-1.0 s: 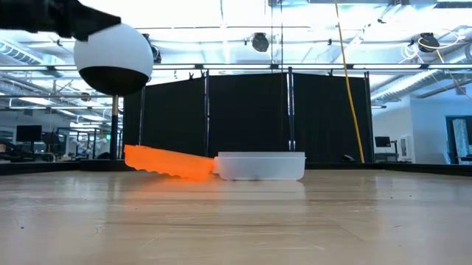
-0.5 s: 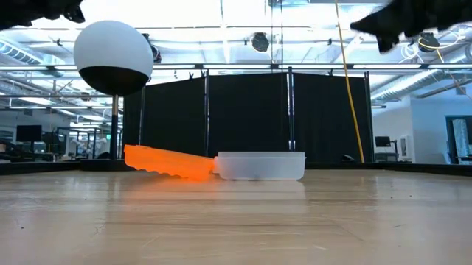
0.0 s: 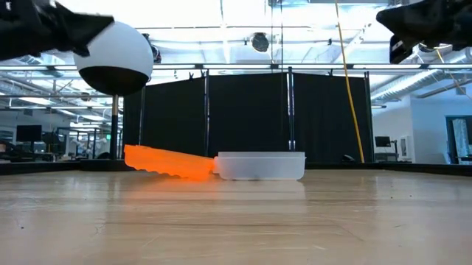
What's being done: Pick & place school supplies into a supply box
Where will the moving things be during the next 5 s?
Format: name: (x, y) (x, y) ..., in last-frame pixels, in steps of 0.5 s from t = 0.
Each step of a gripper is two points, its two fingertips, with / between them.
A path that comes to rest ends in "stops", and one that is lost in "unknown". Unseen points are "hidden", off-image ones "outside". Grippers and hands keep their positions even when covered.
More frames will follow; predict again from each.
robot's left gripper: (111, 14)/(111, 14) (122, 66)/(122, 66) (116, 78)/(116, 78) (115, 82)/(115, 82) (113, 104)/(112, 104) (124, 79)/(124, 79) (116, 53)/(116, 53) (115, 58)/(114, 58) (116, 64)/(113, 63) stops
robot's right gripper: (380, 4)/(380, 4) (375, 42)/(375, 42) (376, 59)/(376, 59) (375, 58)/(375, 58) (376, 58)/(376, 58) (376, 59)/(376, 59) (376, 61)/(376, 61) (376, 62)/(376, 62) (376, 59)/(376, 59) stops

